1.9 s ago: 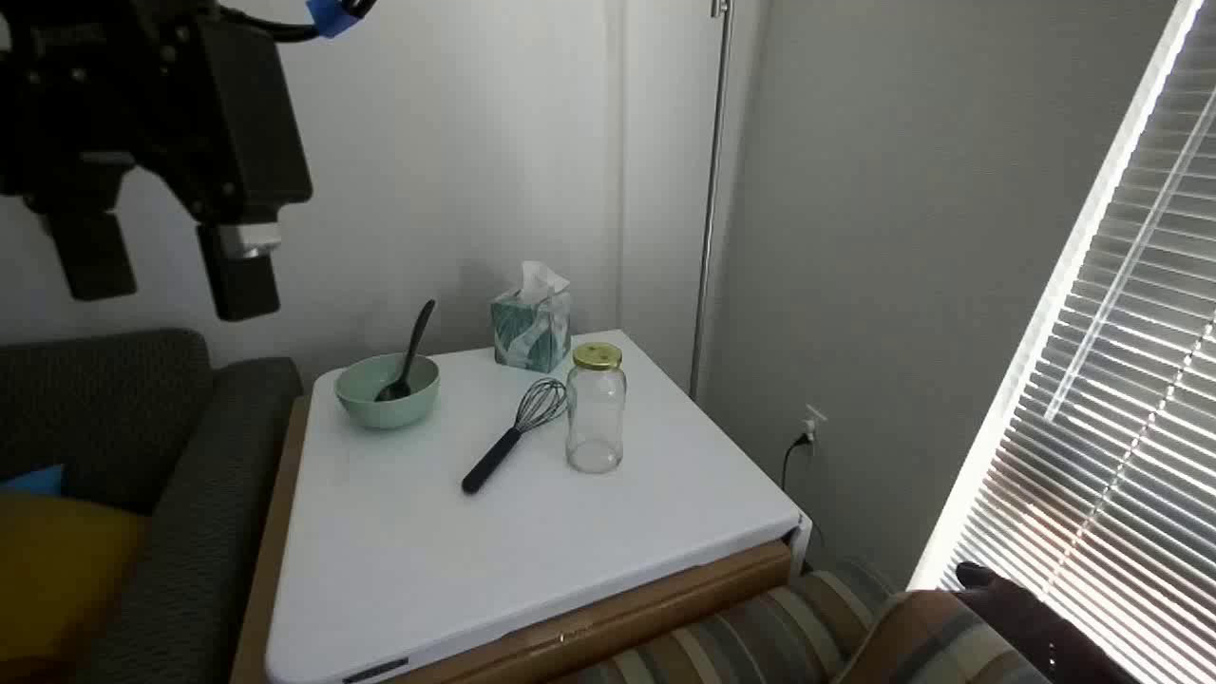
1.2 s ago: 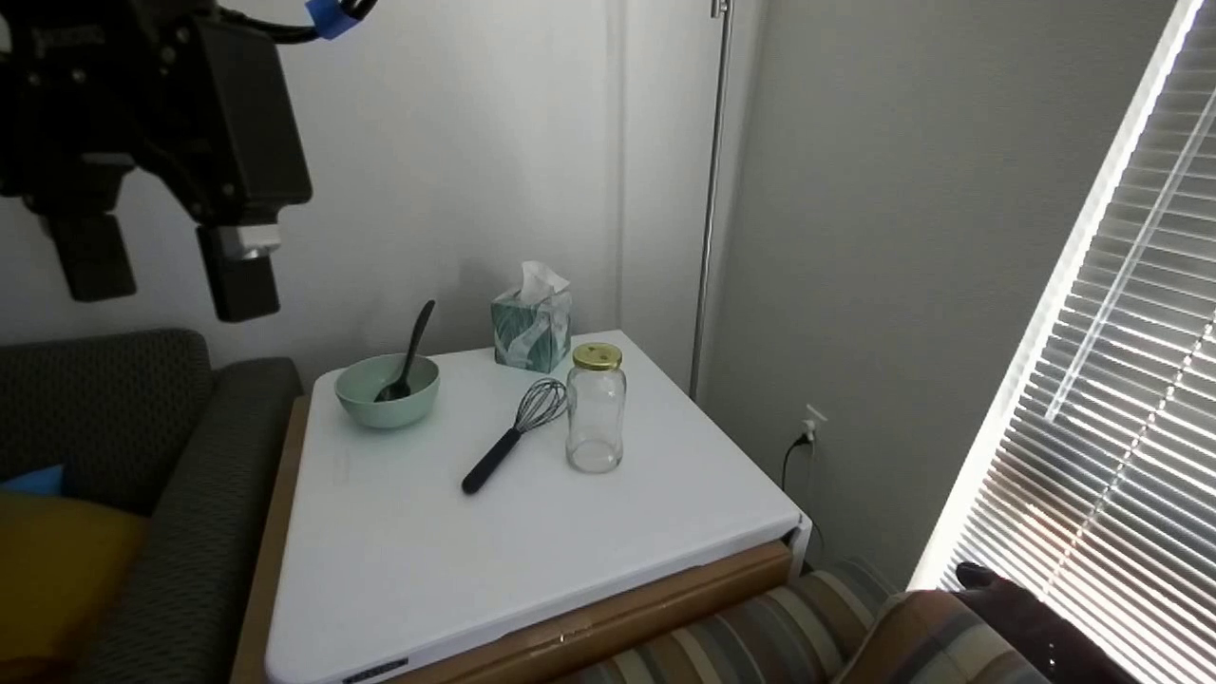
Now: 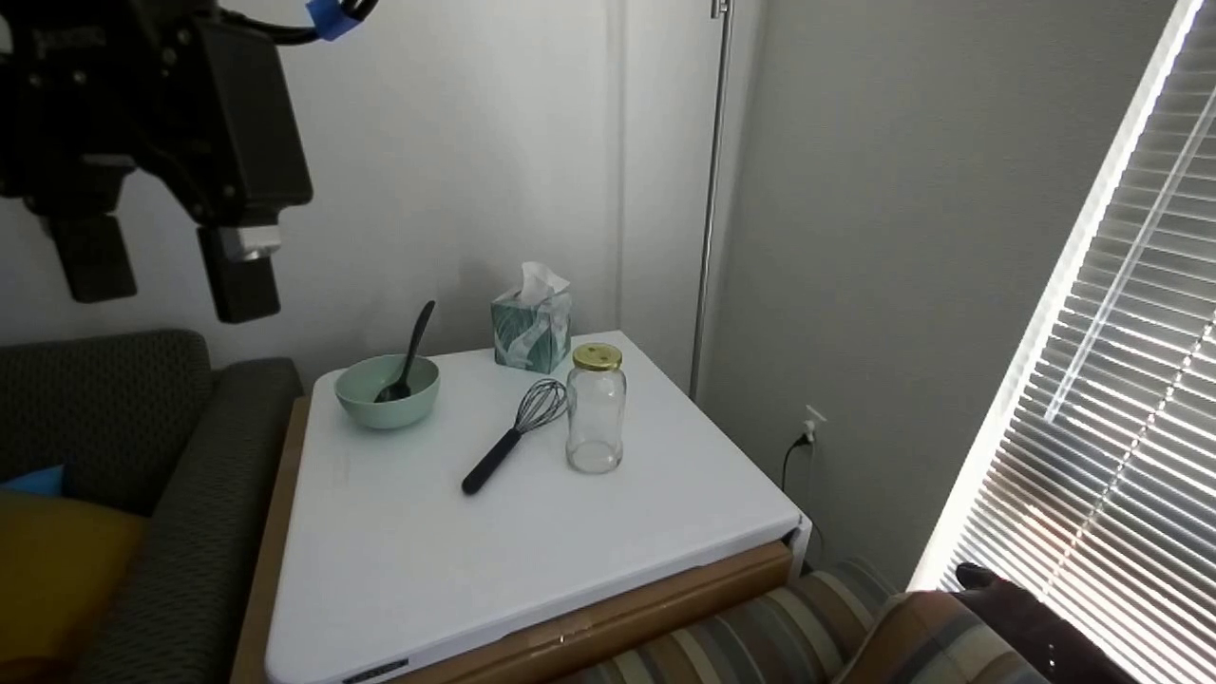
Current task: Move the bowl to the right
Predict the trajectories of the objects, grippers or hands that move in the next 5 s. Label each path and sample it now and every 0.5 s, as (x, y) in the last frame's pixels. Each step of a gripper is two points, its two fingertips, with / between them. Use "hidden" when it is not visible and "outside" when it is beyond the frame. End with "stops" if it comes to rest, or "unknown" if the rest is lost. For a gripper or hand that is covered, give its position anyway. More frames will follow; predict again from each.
gripper: (259, 307)/(123, 294) (225, 294)/(98, 276) (152, 347)/(34, 330) (160, 349)/(46, 331) (264, 343)/(170, 322) (316, 353)/(233, 342) (331, 342)/(255, 335) (370, 344)/(311, 331) (416, 347)/(377, 321) (418, 362)/(381, 338) (430, 397)/(392, 378)

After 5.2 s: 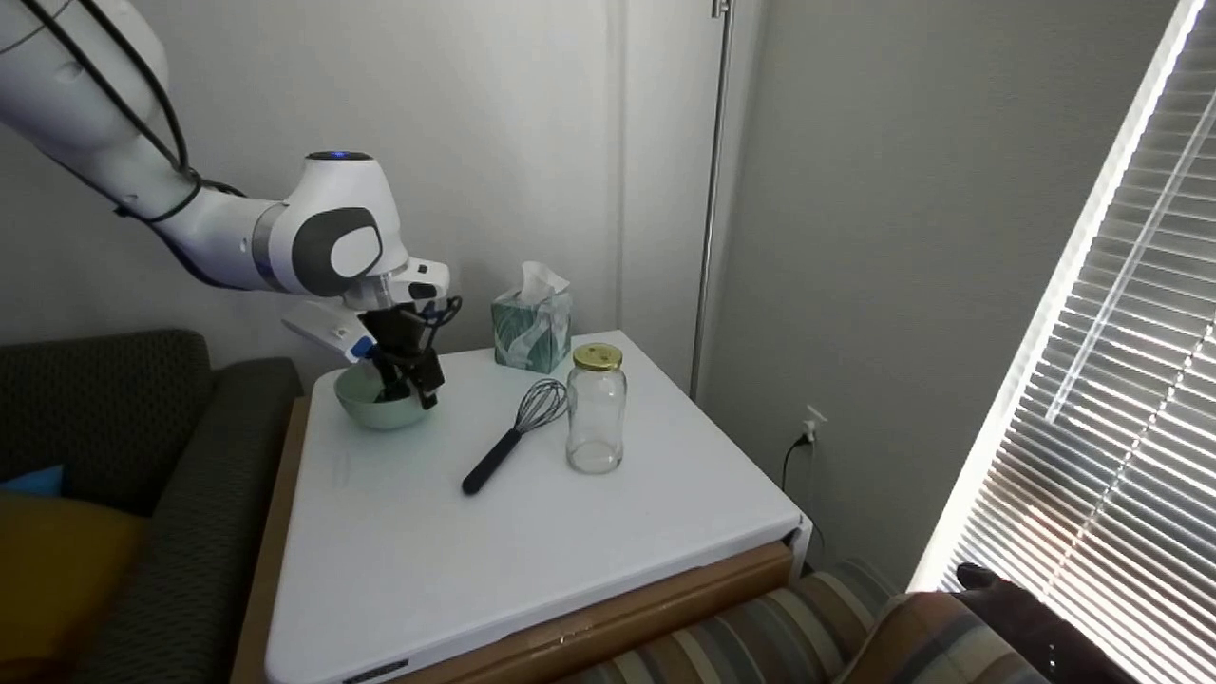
light green bowl: (388, 389) (387, 389) (384, 388) (398, 389) (434, 398) (456, 413) (401, 432) (401, 463) (389, 470) (372, 472) (356, 473)
black serving spoon: (408, 361) (409, 361) (410, 357) (423, 359) (457, 367) (478, 382) (428, 402) (432, 429) (423, 435) (407, 434) (392, 433)
gripper: (430, 401)/(393, 382) (427, 403)/(407, 393) (420, 395)/(418, 394) (425, 394)/(423, 393) (467, 407)/(465, 405) (492, 431)/(491, 429) (434, 452)/(433, 449) (441, 485)/(439, 483) (416, 499)/(414, 497) (390, 497)/(388, 495) (396, 500)/(378, 479)

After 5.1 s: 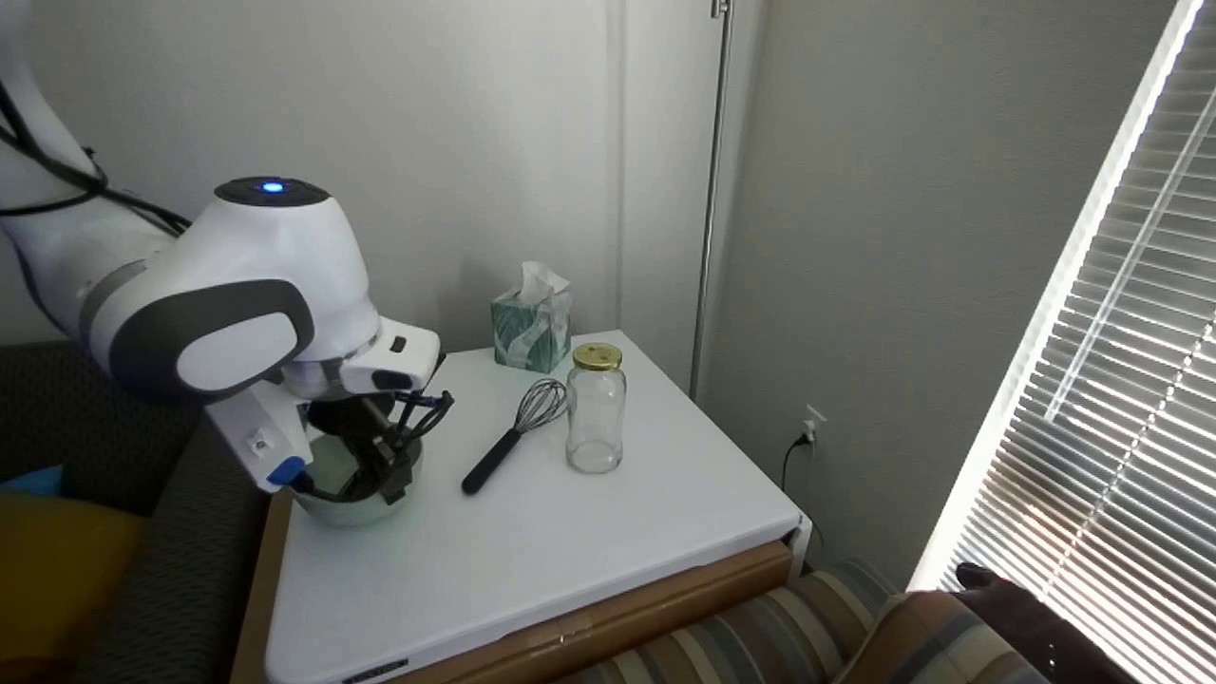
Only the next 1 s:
gripper: (396, 493)/(375, 470) (370, 352)/(311, 332) (357, 277)/(289, 265)

